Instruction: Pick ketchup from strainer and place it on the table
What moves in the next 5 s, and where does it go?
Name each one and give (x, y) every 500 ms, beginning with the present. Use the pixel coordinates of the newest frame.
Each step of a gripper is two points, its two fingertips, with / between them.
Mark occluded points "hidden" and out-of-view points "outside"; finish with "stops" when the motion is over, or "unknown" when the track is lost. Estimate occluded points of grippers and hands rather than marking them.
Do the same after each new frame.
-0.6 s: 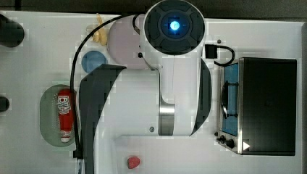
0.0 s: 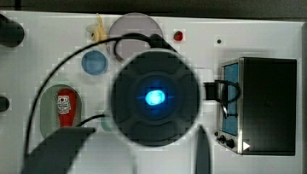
red ketchup bottle: (66, 113) (66, 113) (66, 113) (66, 113) (66, 113) (66, 113) hidden hidden (54, 114) (98, 100) (142, 85)
robot gripper: (144, 96)/(168, 96) (94, 107)/(115, 108) (54, 115)/(73, 116) (45, 116)/(65, 117) (51, 115)/(75, 116) (55, 112)/(77, 113) (57, 110)/(72, 112) (51, 112)/(66, 114) (45, 113)/(60, 116) (89, 97)/(105, 99) (133, 81)/(150, 83)

